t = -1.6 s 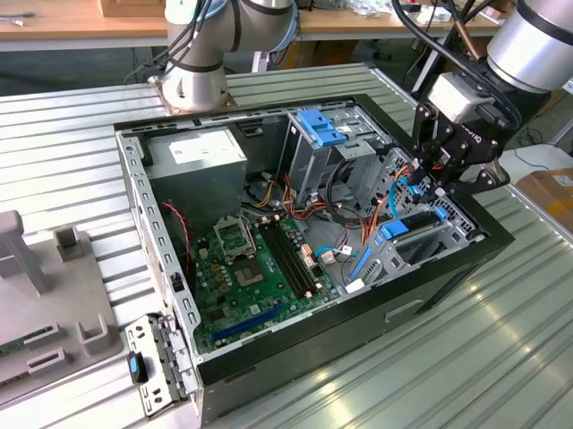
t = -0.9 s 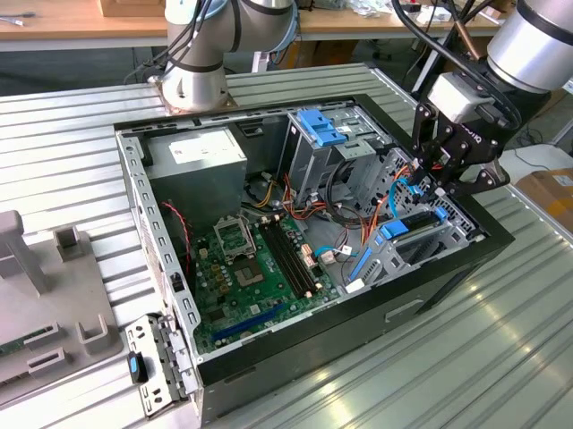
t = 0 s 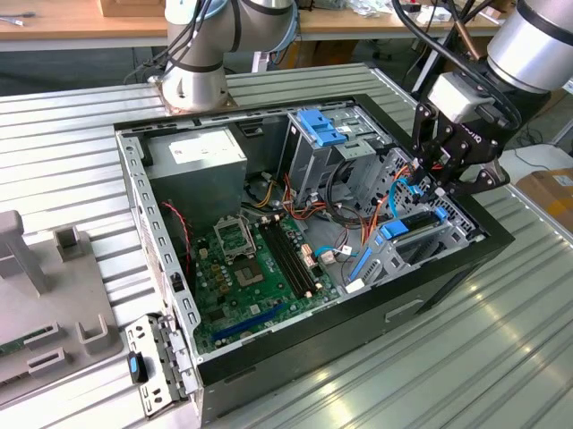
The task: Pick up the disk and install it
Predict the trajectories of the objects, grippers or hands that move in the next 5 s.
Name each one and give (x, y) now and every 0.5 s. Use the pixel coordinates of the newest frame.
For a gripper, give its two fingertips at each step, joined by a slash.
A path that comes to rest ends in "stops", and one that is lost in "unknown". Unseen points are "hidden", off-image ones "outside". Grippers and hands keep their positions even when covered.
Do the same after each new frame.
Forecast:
gripper: (416, 183)/(428, 197) (416, 179)/(429, 193) (418, 175)/(431, 190) (419, 174)/(433, 188) (420, 173)/(434, 186) (425, 169)/(439, 182) (428, 167)/(442, 179) (428, 165)/(442, 178) (429, 165)/(444, 177) (433, 164)/(449, 175) (434, 165)/(450, 175)

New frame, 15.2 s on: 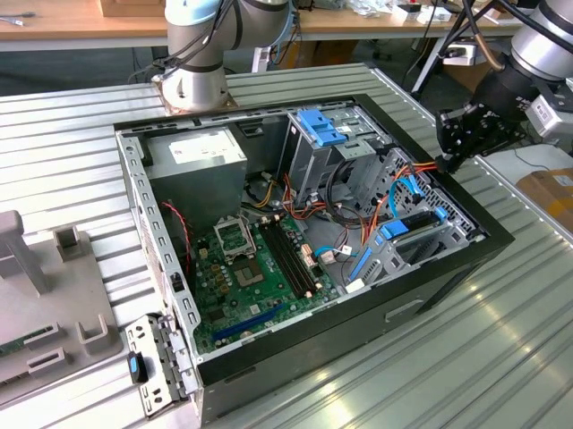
orange and red power cable: (397, 177) (398, 177) (398, 176) (398, 176) (398, 175) (398, 175) (394, 176) (388, 177) stops
gripper: (443, 165)/(450, 166) (443, 165)/(450, 166) (444, 165)/(449, 166) (444, 165)/(448, 166) (446, 163)/(450, 163) (446, 162)/(450, 162) (445, 162)/(448, 163) (434, 165)/(438, 166) stops

